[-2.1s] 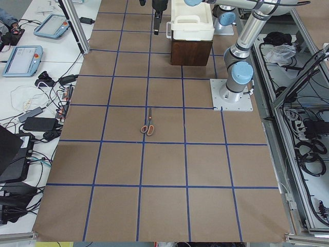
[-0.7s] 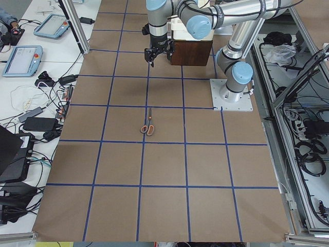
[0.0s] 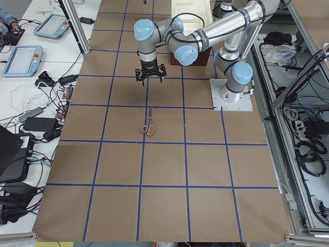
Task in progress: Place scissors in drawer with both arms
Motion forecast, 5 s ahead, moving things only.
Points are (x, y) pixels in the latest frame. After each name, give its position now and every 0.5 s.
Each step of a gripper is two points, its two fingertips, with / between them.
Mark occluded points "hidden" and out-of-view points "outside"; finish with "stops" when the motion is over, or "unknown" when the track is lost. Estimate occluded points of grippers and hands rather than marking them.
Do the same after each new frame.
robot's left gripper: (145, 86)/(161, 82) (149, 104)/(164, 100) (144, 112)/(159, 110) (142, 116)/(156, 115) (143, 119)/(157, 119) (143, 120)/(157, 121) (142, 119)/(155, 121) (142, 120)/(156, 121) (142, 120)/(156, 121) (144, 123)/(155, 124) (145, 125)/(153, 125)
robot's right gripper: (145, 5)/(155, 0) (146, 15)/(158, 11) (148, 26)/(160, 23) (151, 32)/(162, 28) (155, 32)/(166, 28) (157, 32)/(167, 28) (158, 34)/(168, 29) (158, 34)/(169, 30) (160, 35)/(170, 31) (159, 36)/(170, 32) (155, 37)/(166, 33)

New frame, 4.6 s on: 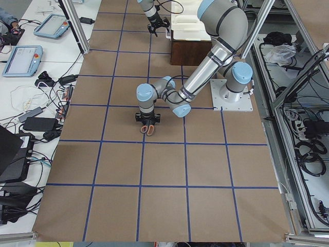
orange-handled scissors: (148, 124) (147, 127) (146, 128) (145, 127) (143, 126) (141, 122) (140, 118) (141, 105) (143, 87) (146, 69) (149, 59)
wooden drawer with white handle: (183, 33) (181, 33) (179, 33) (177, 33) (175, 33) (173, 33) (170, 33) (168, 33) (166, 33) (164, 33) (163, 33)
robot's left gripper: (144, 123)/(154, 124) (145, 126)/(153, 126) (146, 126)/(151, 126) (143, 126)/(148, 126) (142, 125)/(147, 125) (141, 123)/(146, 123) (138, 116)/(143, 117) (136, 109)/(141, 109) (140, 91)/(146, 91) (144, 70)/(150, 70) (146, 50)/(152, 50)
robot's right gripper: (159, 37)/(169, 32) (155, 37)/(165, 33) (153, 37)/(164, 33) (150, 37)/(161, 33) (148, 38)/(159, 34) (146, 37)/(157, 33) (144, 37)/(155, 33) (141, 37)/(152, 33) (140, 36)/(151, 32) (139, 36)/(149, 32) (137, 35)/(148, 31)

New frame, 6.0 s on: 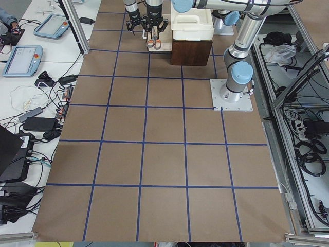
orange-handled scissors: (154, 38) (156, 37) (157, 37) (157, 37) (157, 36) (155, 33) (153, 27) (154, 27) (155, 27) (157, 29) (159, 30)
robot's left gripper: (152, 39)/(158, 39) (155, 37)/(160, 37) (155, 37)/(161, 37) (155, 37)/(161, 37) (155, 37)/(161, 37) (154, 33)/(159, 33) (151, 28)/(156, 28) (152, 27)/(157, 26) (154, 28)/(158, 27) (155, 29)/(160, 29) (157, 30)/(162, 30)
robot's right gripper: (135, 35)/(146, 31) (135, 36)/(146, 32) (133, 35)/(144, 31) (133, 31)/(144, 27) (135, 14)/(146, 10) outside outside outside outside stops

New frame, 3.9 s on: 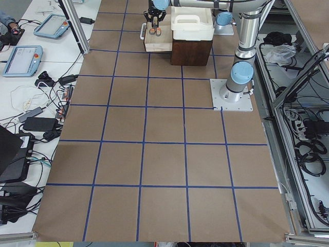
orange-handled scissors: (155, 27) (157, 28) (159, 30) (161, 32) (163, 34) stops
robot's left gripper: (153, 27)/(158, 27) (155, 29)/(159, 28) (157, 30)/(161, 29) (159, 32)/(163, 31) (161, 34)/(165, 33) (162, 35)/(167, 35) (161, 34)/(167, 33) (158, 29)/(170, 27) (156, 26)/(168, 25) (149, 22)/(162, 20) (149, 24)/(162, 20)

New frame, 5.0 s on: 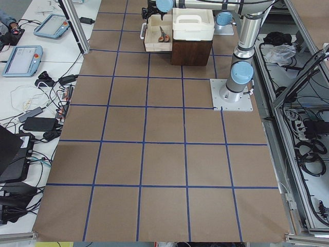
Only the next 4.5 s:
robot's left gripper: (149, 24)/(162, 20) (152, 31)/(165, 24) (163, 38)/(171, 26) (162, 46)/(165, 34) (162, 47)/(164, 35) (160, 46)/(162, 35) stops

